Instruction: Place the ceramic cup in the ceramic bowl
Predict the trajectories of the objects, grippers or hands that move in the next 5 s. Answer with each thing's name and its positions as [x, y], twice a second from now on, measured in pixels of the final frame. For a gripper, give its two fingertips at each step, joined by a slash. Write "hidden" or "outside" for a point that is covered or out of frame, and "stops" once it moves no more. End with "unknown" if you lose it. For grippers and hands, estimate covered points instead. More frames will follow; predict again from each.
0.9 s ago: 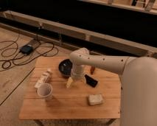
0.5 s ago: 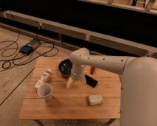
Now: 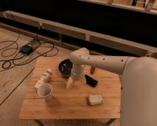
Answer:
robot's right gripper: [83, 85]/[68, 91] [83, 85]/[68, 91] [83, 85]/[68, 91] [83, 85]/[68, 91] [83, 85]/[68, 91] [83, 85]/[68, 91] [83, 85]/[68, 91] [76, 81]/[62, 88] [68, 81]/[54, 90] [64, 83]/[50, 93] [61, 83]/[47, 94]

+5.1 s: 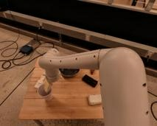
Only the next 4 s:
white ceramic cup: [45, 91] [45, 92] [50, 85] [57, 75] [63, 67] [67, 65] [68, 64] stops
robot's right gripper: [61, 83]/[47, 94] [57, 89]/[50, 94] [54, 87]/[53, 88] [63, 76]/[62, 76] [69, 68]/[68, 68] [72, 65]/[71, 66] [76, 65]/[68, 66] [79, 65]/[66, 66] [78, 64]/[65, 65]

